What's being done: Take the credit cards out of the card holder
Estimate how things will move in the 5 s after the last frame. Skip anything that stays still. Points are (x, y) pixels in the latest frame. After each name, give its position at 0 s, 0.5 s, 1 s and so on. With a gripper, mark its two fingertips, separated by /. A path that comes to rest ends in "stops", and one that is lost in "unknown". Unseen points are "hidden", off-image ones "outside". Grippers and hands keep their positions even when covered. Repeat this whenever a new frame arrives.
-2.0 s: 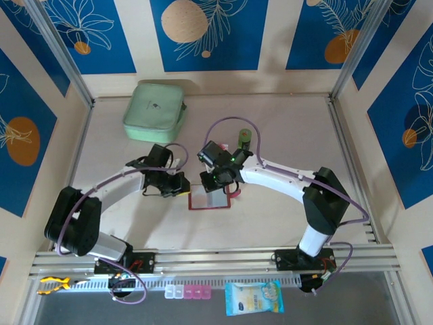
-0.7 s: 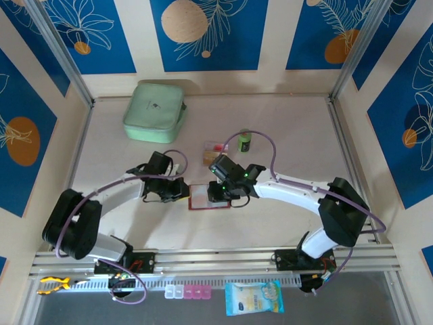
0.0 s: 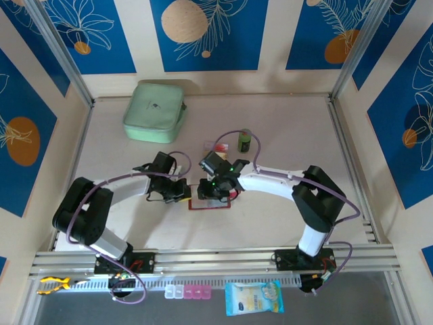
robot's left gripper: (190, 198)/(191, 197) (190, 199)/(191, 199) (191, 198)/(191, 198) (190, 198)/(190, 198) (193, 195)/(198, 193) (199, 198)/(204, 195) (203, 196)/(207, 194) (216, 193)/(225, 190) (223, 200)/(233, 196) (213, 188)/(223, 185) (193, 195)/(196, 194)
robot's right gripper: (202, 196)/(208, 195) (200, 193)/(206, 193) (199, 194)/(205, 195) (205, 194)/(210, 195) (206, 195)/(210, 196) (207, 195)/(210, 196) (209, 190)/(214, 192) (230, 181)/(236, 183) (241, 184)/(248, 187) (236, 188)/(242, 190) (214, 188)/(220, 190)

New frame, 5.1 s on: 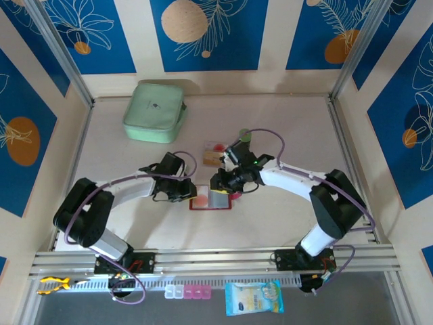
robot's right gripper: (212, 189)/(217, 190) (206, 191)/(211, 193) (204, 191)/(208, 192) (204, 194)/(208, 195) (201, 193)/(203, 194) (204, 194)/(207, 195) (207, 195)/(211, 195) (208, 194)/(212, 194) (211, 192)/(216, 192) stops

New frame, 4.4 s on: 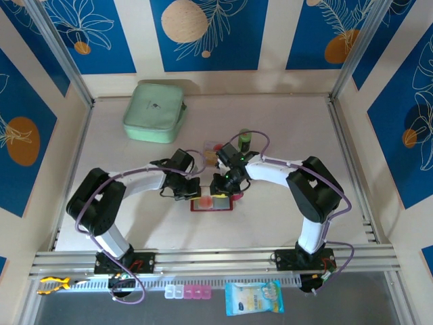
red and white credit card: (206, 198) (206, 198) (206, 198) (205, 198) (208, 199) (211, 199) (212, 199) (215, 193) (218, 179) (224, 160) (224, 144)
robot's right gripper: (214, 194)/(218, 195) (211, 193)/(215, 194) (210, 195)/(215, 196) (211, 197)/(212, 197) (212, 197)/(213, 197) (218, 195)/(218, 195) (216, 196)/(217, 196) (217, 194)/(217, 194) (221, 178)/(222, 177) (227, 158)/(227, 158) (228, 140)/(228, 140)

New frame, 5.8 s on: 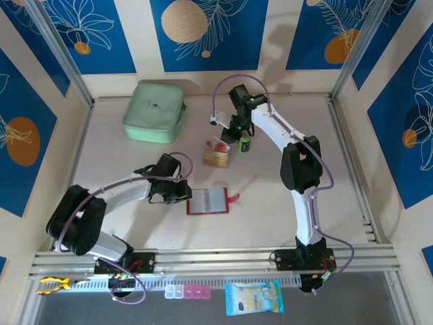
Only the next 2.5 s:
robot's left gripper: (188, 198)/(190, 197) (180, 193)/(185, 192) (154, 175)/(177, 175) (136, 153)/(160, 155) (125, 156)/(149, 157) (127, 157)/(151, 158)
robot's right gripper: (224, 141)/(225, 138) (230, 143)/(233, 137) (242, 157)/(258, 143) (262, 157)/(284, 150) (275, 154)/(297, 151) (269, 153)/(291, 150)

